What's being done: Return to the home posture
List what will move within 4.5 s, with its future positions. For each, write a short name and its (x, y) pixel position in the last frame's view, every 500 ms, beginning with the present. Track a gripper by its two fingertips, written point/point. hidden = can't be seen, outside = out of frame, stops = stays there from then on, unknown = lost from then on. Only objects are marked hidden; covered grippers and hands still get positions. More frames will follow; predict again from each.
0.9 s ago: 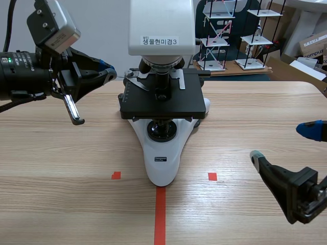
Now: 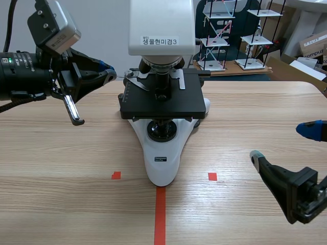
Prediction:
robot's left gripper: (113, 70)/(113, 70) (113, 70)/(113, 70) (97, 78)/(105, 91) (22, 80)/(54, 109) (2, 115)/(48, 135) outside/(46, 160) stops

